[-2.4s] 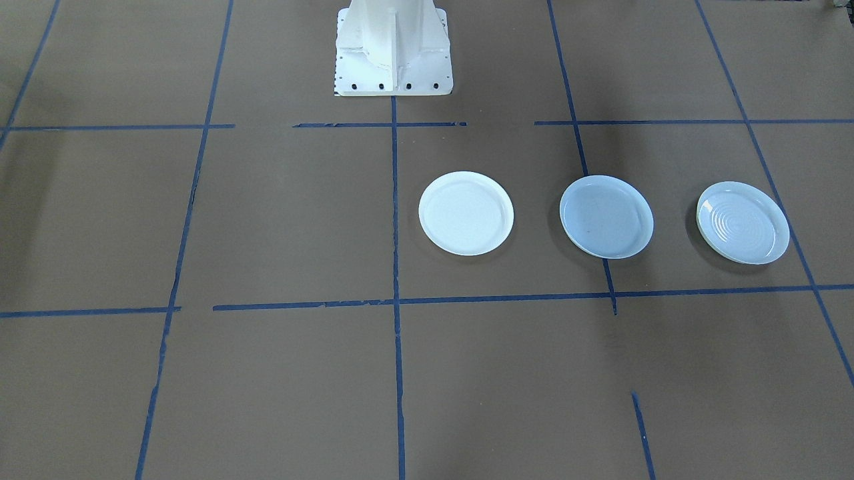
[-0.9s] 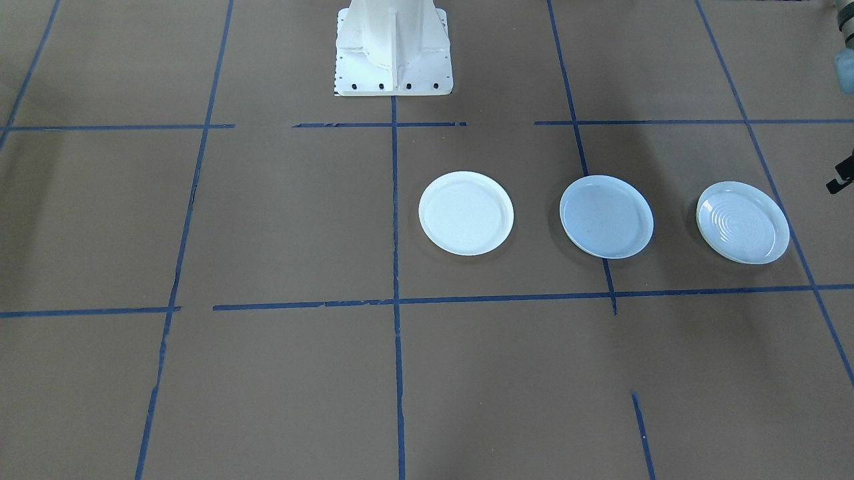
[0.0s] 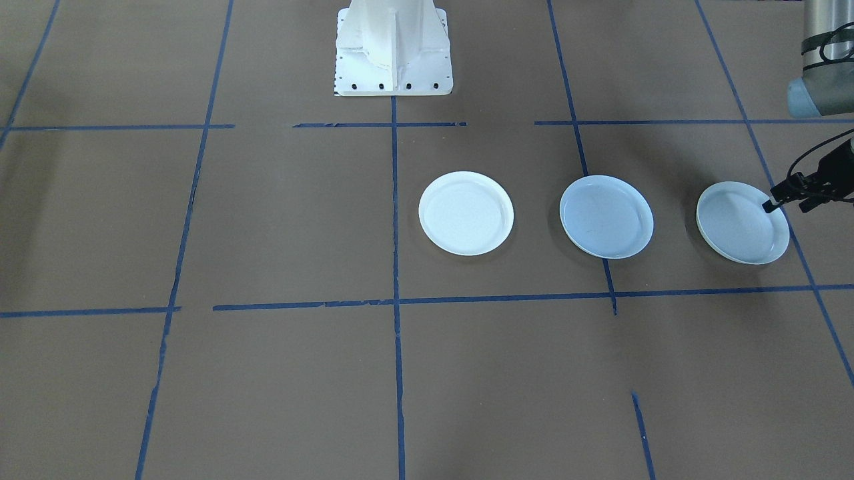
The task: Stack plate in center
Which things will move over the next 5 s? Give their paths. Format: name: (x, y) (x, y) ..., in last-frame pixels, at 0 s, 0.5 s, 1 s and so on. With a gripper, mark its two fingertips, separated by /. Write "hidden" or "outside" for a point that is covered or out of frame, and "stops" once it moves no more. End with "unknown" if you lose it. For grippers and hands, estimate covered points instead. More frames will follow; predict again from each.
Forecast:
light blue plate: (742, 223) (742, 223) (739, 219) (735, 214) (724, 211) (685, 213) (645, 216) (613, 217) stops
black robot gripper: (765, 205)/(769, 212) (762, 211)/(767, 218) (765, 208)/(769, 214) (768, 203)/(772, 208) (762, 199)/(766, 204) (721, 200)/(725, 206) (681, 202)/(685, 208) (642, 203)/(646, 209) (608, 202)/(612, 209) (573, 202)/(577, 208) (545, 201)/(549, 208)

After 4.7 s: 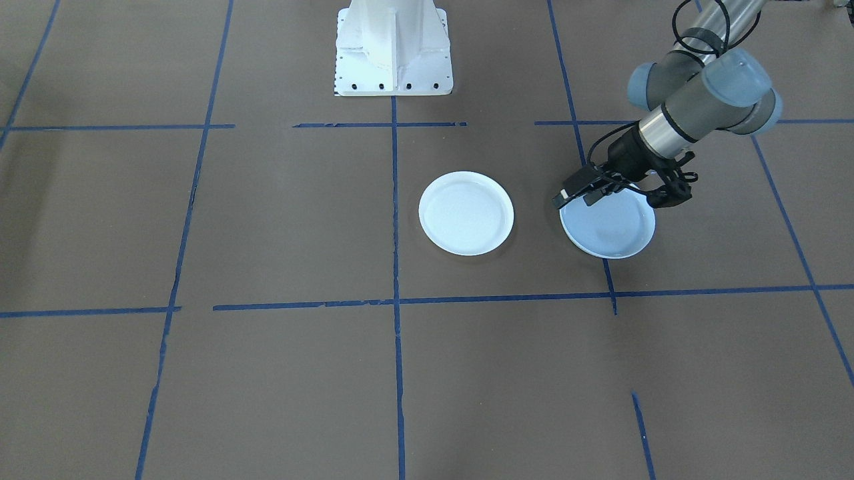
white plate: (466, 213) (466, 213) (466, 213) (465, 211) (464, 204) (529, 191) (584, 185) (603, 197) (622, 209) (625, 216) (617, 221)
black robot gripper: (556, 201)/(560, 208) (534, 201)/(538, 208) (511, 201)/(515, 208) (496, 199)/(500, 205) (500, 190)/(504, 195) (567, 179)/(571, 186) (622, 175)/(626, 182) (640, 185)/(644, 191) (657, 195)/(661, 201) (663, 199)/(668, 206) (661, 200)/(666, 207)

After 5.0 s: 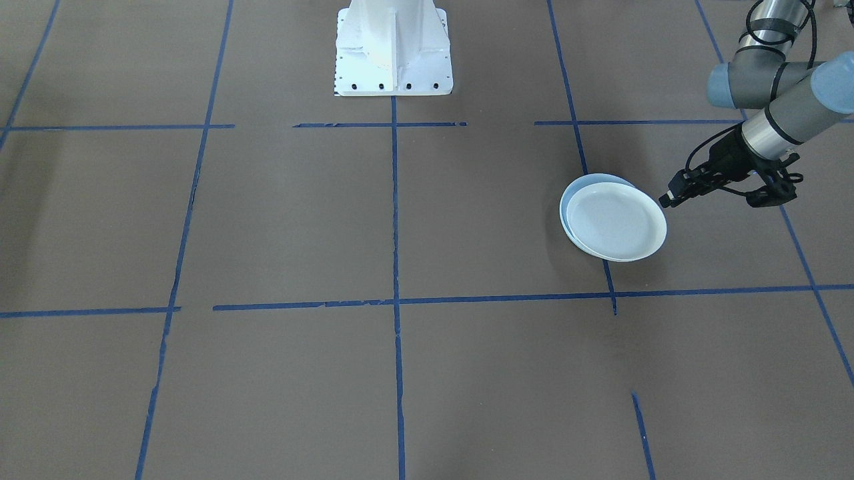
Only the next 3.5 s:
black robot gripper: (660, 200)/(666, 207) (703, 198)/(708, 205) (746, 196)/(751, 203) (777, 195)/(781, 201) outside outside outside outside

